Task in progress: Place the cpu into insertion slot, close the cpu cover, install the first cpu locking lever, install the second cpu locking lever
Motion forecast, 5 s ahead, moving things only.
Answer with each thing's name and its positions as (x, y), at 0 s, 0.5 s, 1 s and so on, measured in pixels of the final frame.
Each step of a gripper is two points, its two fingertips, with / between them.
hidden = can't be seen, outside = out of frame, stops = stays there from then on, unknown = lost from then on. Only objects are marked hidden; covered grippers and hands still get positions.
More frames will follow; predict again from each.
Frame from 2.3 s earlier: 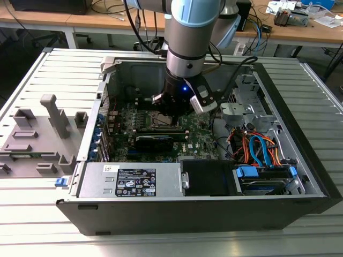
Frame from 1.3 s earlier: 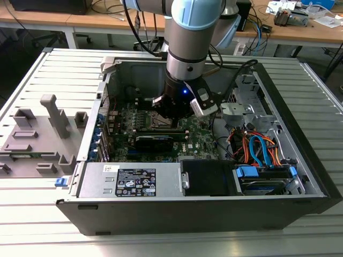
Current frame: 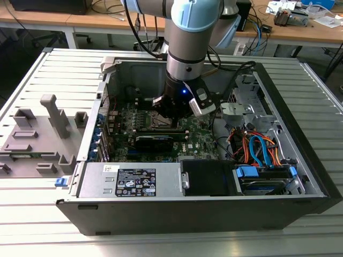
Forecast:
gripper: (174, 126)/(174, 126) (173, 127)/(173, 127) (173, 127)/(173, 127) (164, 128)/(164, 128) (155, 128)/(154, 128) (150, 128)/(150, 128) stops

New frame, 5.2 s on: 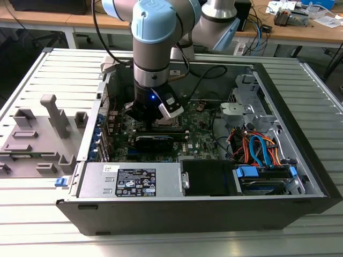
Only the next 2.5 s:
gripper: (149, 128)/(149, 128) (149, 126)/(149, 126) (156, 127)/(156, 127) (162, 126)/(162, 126) (163, 124)/(163, 124) (164, 121)/(163, 121)

